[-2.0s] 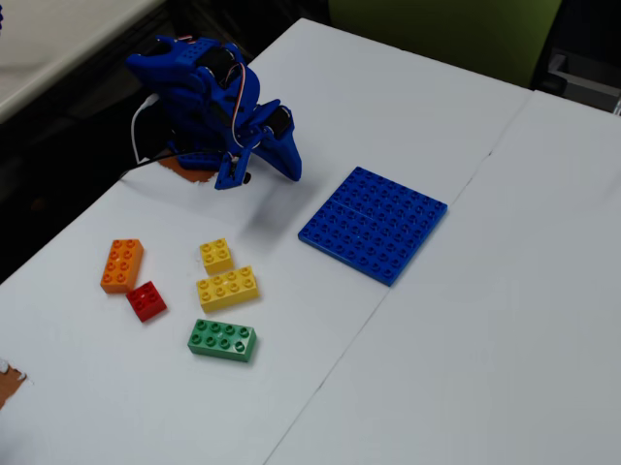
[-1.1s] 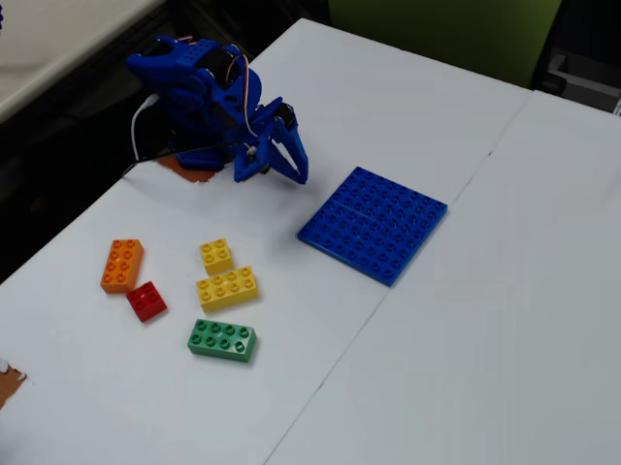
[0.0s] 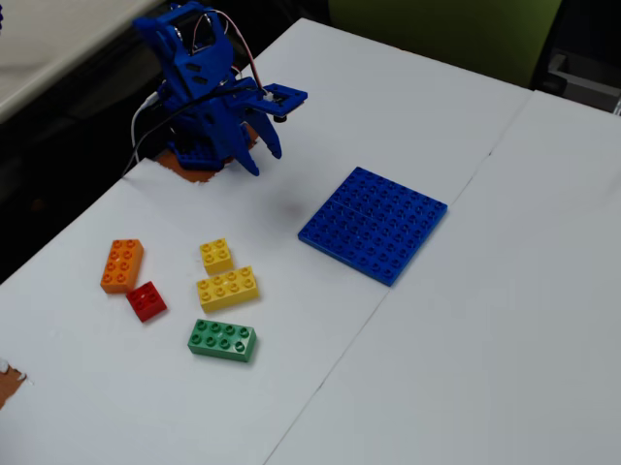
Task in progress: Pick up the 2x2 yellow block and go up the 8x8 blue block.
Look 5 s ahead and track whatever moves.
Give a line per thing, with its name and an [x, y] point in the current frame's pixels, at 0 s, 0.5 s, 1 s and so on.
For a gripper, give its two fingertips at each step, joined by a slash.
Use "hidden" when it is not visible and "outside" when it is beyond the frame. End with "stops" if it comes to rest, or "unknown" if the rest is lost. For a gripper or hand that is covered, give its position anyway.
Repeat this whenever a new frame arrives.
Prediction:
small yellow 2x2 block: [216, 256] [216, 256] [216, 256] [216, 256] [216, 256] [214, 246] [225, 204] [264, 135] [332, 121] [363, 160] [369, 165]
blue robot gripper: [257, 175]/[278, 158] [217, 232]/[228, 196] [216, 248]/[225, 212] [215, 265]/[223, 228] [215, 275]/[220, 239] [214, 262]/[216, 235] [223, 220]/[230, 193] [256, 151]/[273, 123] [322, 139]/[342, 108] [355, 177]/[372, 147] [362, 182]/[379, 153]

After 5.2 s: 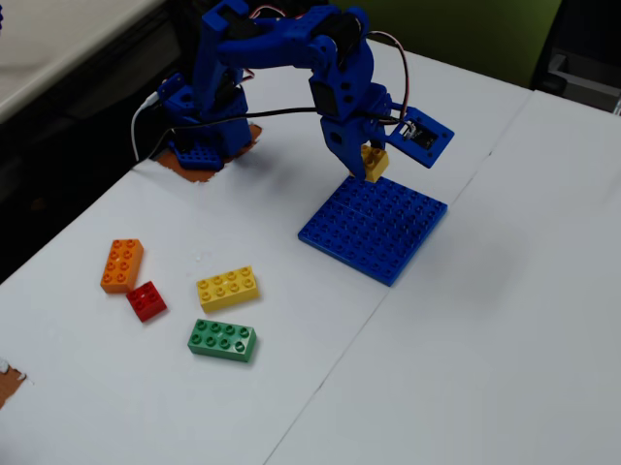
small yellow 2x2 block: [370, 164] [377, 171] [376, 176] stops
blue robot gripper: [362, 181]/[379, 152] [368, 187]/[387, 159] [367, 191]/[386, 164] stops

